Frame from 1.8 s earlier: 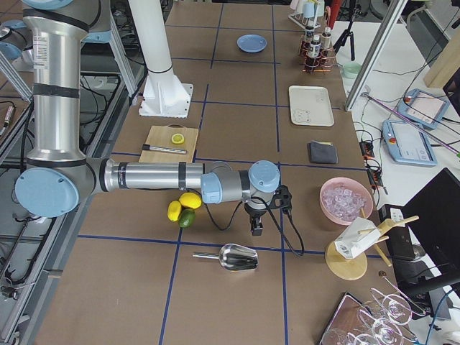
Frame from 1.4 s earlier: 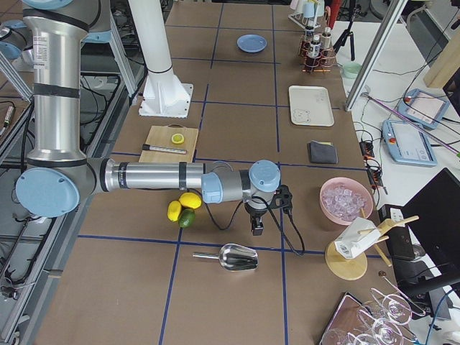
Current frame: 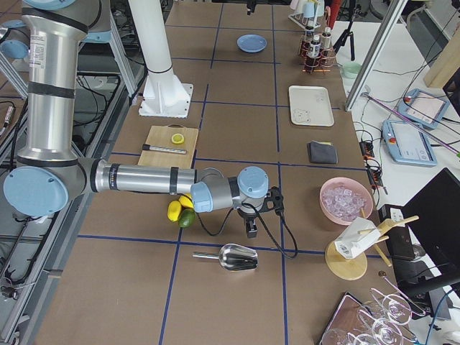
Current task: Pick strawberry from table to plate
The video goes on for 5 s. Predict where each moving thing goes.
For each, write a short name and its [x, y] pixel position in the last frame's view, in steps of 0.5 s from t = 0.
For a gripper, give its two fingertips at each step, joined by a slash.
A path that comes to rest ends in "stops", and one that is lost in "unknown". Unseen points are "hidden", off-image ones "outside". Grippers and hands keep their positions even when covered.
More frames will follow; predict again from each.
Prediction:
blue plate: [252, 43] [252, 43] [252, 43] [252, 43] [252, 43] [253, 44] [251, 60] [246, 79] [242, 98] stops
robot's left gripper: [252, 12]/[249, 14] [255, 25]/[251, 29] [257, 31]/[253, 35] [256, 36]/[252, 39] [254, 39]/[253, 40] [254, 39]/[253, 40] [252, 48]/[252, 48] [243, 82]/[243, 82] [241, 91]/[241, 91] [241, 92]/[241, 92] [243, 88]/[243, 89]
robot's right gripper: [245, 209]/[250, 232] [244, 209]/[249, 232] [244, 209]/[248, 231] [243, 209]/[247, 232] [243, 210]/[247, 233] [243, 210]/[247, 233] [245, 208]/[249, 231] [245, 207]/[250, 230] [245, 207]/[250, 230] [245, 206]/[250, 229] [245, 192]/[249, 214]

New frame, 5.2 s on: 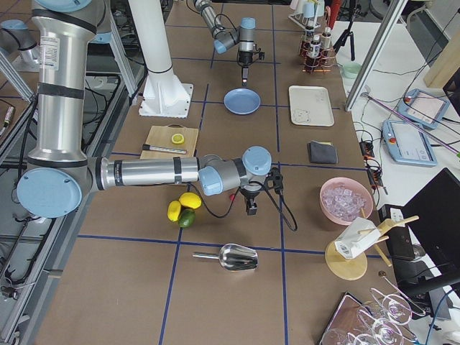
robot's left gripper: [244, 85]/[245, 86] [246, 82]/[246, 83] [246, 81]/[247, 82] [246, 81]/[247, 82] [246, 81]/[247, 82] [246, 81]/[247, 82] [246, 81]/[247, 82] [246, 81]/[247, 82] [247, 81]/[247, 82] [247, 77]/[247, 78] [248, 70]/[249, 70]
robot's right gripper: [244, 186]/[248, 207] [239, 181]/[240, 200] [237, 186]/[236, 204] [235, 186]/[234, 202] [236, 189]/[235, 202] [236, 190]/[235, 203] [235, 192]/[234, 204] [234, 195]/[233, 202] [235, 189]/[235, 195] [242, 150]/[240, 156] [237, 113]/[235, 118]

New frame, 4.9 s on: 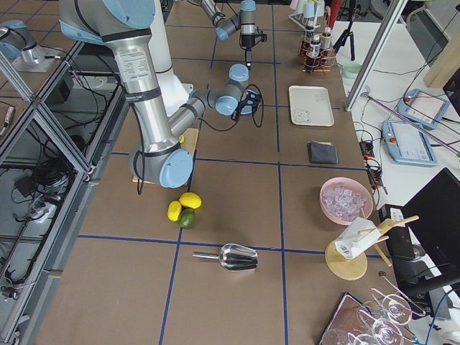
robot's left gripper: [248, 71]/[248, 72] [249, 63]/[250, 63] [249, 60]/[250, 60] [248, 59]/[249, 60] [248, 60]/[249, 60] [248, 60]/[249, 61] [248, 60]/[249, 61] [248, 60]/[249, 61] [248, 60]/[249, 61] [248, 60]/[249, 61] [250, 53]/[249, 55]
robot's right gripper: [238, 117]/[236, 122] [238, 98]/[236, 103] [241, 96]/[239, 100] [242, 99]/[240, 103] [243, 101]/[241, 104] [243, 101]/[242, 105] [243, 101]/[241, 104] [243, 102]/[241, 106] [244, 100]/[241, 106] [245, 95]/[240, 106] [242, 107]/[238, 120]

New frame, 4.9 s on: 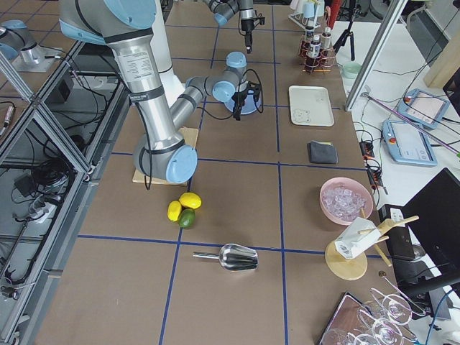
robot's left gripper: [249, 55]/[248, 57] [257, 34]/[253, 38] [268, 5]/[263, 11] outside outside outside outside outside outside outside outside
robot's right gripper: [242, 103]/[238, 116] [244, 134]/[243, 149] [248, 170]/[251, 189] [244, 198]/[249, 221] [241, 201]/[246, 224] [241, 202]/[245, 225] [241, 204]/[245, 227] [243, 202]/[247, 225] stops

